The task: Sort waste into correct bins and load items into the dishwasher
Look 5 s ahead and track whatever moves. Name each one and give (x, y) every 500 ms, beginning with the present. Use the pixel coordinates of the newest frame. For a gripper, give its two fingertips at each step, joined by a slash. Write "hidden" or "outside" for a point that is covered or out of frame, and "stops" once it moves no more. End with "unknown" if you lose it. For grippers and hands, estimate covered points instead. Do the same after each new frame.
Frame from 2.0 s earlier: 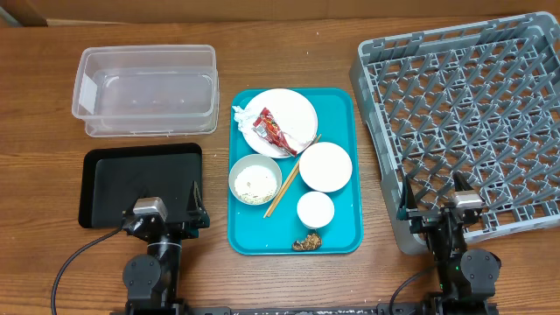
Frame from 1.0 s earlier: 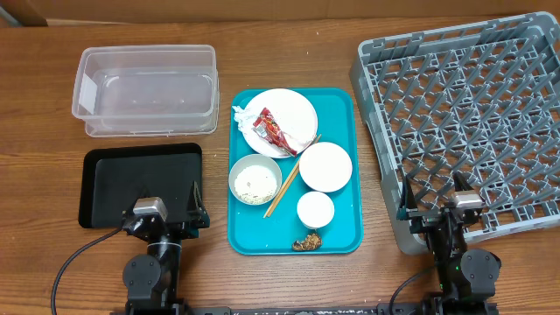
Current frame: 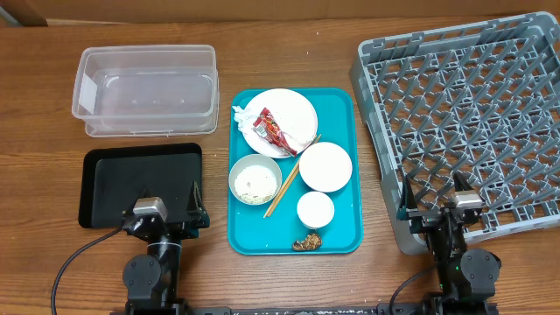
robot's left gripper: (149, 188)/(193, 183) (149, 188)/(193, 183) (149, 188)/(193, 183) (163, 197)/(204, 191) (158, 181)/(203, 177) (158, 178)/(204, 173) (169, 154)/(214, 149) (232, 116)/(276, 119) (254, 125)/(295, 124) (268, 136)/(287, 132) (277, 136)/(277, 136)
robot's right gripper: (407, 178)/(455, 174) (407, 178)/(455, 174) (407, 178)/(455, 174) (410, 176)/(452, 176) (411, 182)/(453, 186) (417, 179)/(461, 187) (417, 177)/(462, 182) (415, 183)/(459, 189) (413, 188)/(457, 194) stops

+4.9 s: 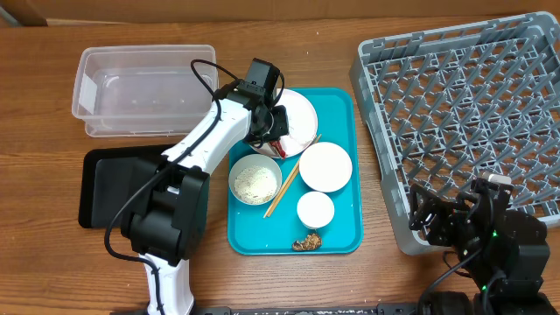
red snack wrapper: (270, 135) (270, 115) (215, 94) (161, 98) (177, 100) (177, 100) (177, 100) (177, 100) (178, 100) (181, 103) (181, 104)
crumpled white napkin: hidden (245, 118) (245, 118) (245, 118) (245, 118) hidden hidden hidden hidden (222, 95) (181, 92)
robot's left gripper: (278, 135)/(278, 135) (274, 108)/(274, 108) (213, 84)/(213, 84) (171, 87)/(197, 74) (231, 98)/(264, 96) (232, 120)/(260, 120) (240, 123)/(256, 123) (240, 127)/(253, 127) (244, 130)/(244, 130) (196, 84)/(196, 84) (163, 82)/(189, 72)

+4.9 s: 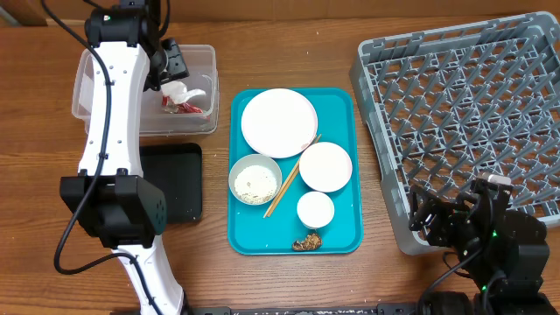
crumpled white napkin: (291, 128) (291, 128) (291, 128) (291, 128) (285, 127) (268, 126) (242, 122) (209, 117) (177, 111) (164, 109) (164, 109)
robot's left gripper: (154, 83)/(180, 73) (246, 76)/(279, 75) (271, 104)/(303, 107) (271, 117)/(300, 121) (271, 126)/(295, 130) (271, 133)/(272, 133) (197, 81)/(197, 81) (146, 89)/(171, 81) (203, 128)/(229, 123) (267, 173)/(293, 178) (266, 189)/(285, 193)

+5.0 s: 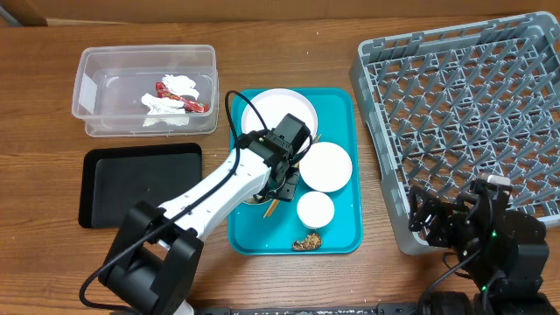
grey bowl: (255, 179) (255, 179) (240, 178) (225, 176) (187, 172) (178, 169) (179, 160) (174, 154) (165, 155) stops
white rice: (255, 184) (255, 184) (240, 183) (225, 181) (187, 178) (173, 177) (170, 181) (166, 185) (162, 186) stops
robot's left gripper: (266, 189)/(285, 193) (273, 195)/(278, 196) (272, 196)/(272, 196) (262, 182)/(262, 182) (204, 162)/(204, 162) (190, 162)/(190, 162) (182, 151)/(183, 151) (171, 148)/(171, 148) (160, 149)/(160, 149) (160, 146)/(160, 146) (158, 142)/(158, 142)

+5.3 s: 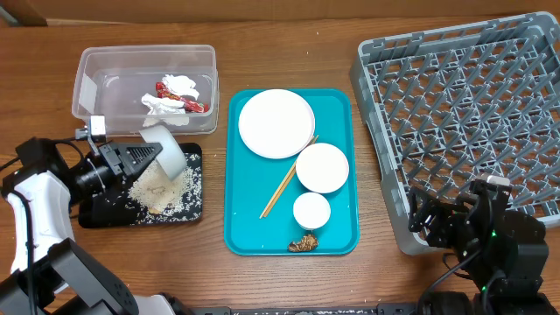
grey bowl: (165, 151) (164, 142) (194, 151) (241, 171) (251, 177) stops
white cup: (312, 211) (312, 211) (312, 211) (312, 211) (312, 211) (311, 211) (311, 212) (310, 213) (314, 180) (328, 111) (346, 116)
robot's left gripper: (160, 146)/(160, 146) (154, 135)/(154, 135) (163, 139)/(163, 139) (250, 170)/(250, 170) (280, 190)/(280, 190) (268, 183)/(284, 188) (284, 183)/(302, 190) (294, 202)/(302, 206) (296, 189)/(297, 189) (312, 105)/(312, 105) (325, 116)/(325, 116)
robot's right gripper: (412, 190)/(456, 197) (412, 190)/(456, 197) (412, 190)/(456, 197) (412, 190)/(456, 197) (412, 190)/(456, 197) (412, 190)/(456, 197) (412, 191)/(456, 197) (412, 191)/(456, 197) (412, 190)/(456, 197) (398, 155)/(440, 151) (354, 160)/(370, 132)

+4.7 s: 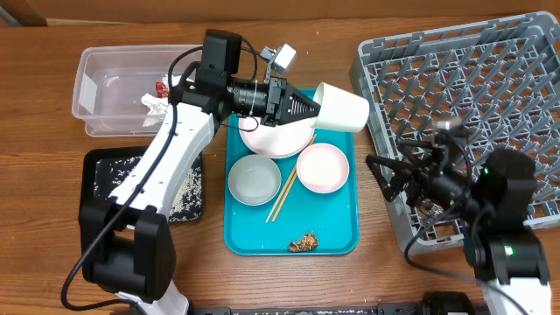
white cup: (340, 108) (350, 121) (356, 125) (358, 129) (357, 133) (451, 118) (536, 128) (555, 146) (547, 156) (540, 167) (538, 169)
robot's left gripper: (322, 111)/(322, 111) (335, 124)/(335, 124) (340, 128)/(341, 128) (339, 129)/(342, 126) (300, 147)/(314, 141) (222, 132)/(242, 128) (214, 132)/(235, 128) (214, 132)/(235, 128) (213, 132)/(236, 128) (212, 133)/(237, 129) (255, 163)/(282, 171)
robot's right gripper: (368, 159)/(397, 142) (352, 158)/(364, 130) (355, 147)/(366, 119) (357, 142)/(365, 123) (358, 143)/(369, 135) (429, 119)/(455, 128) outside outside (552, 143)/outside (529, 126)/(556, 165) (482, 97)/(520, 126)

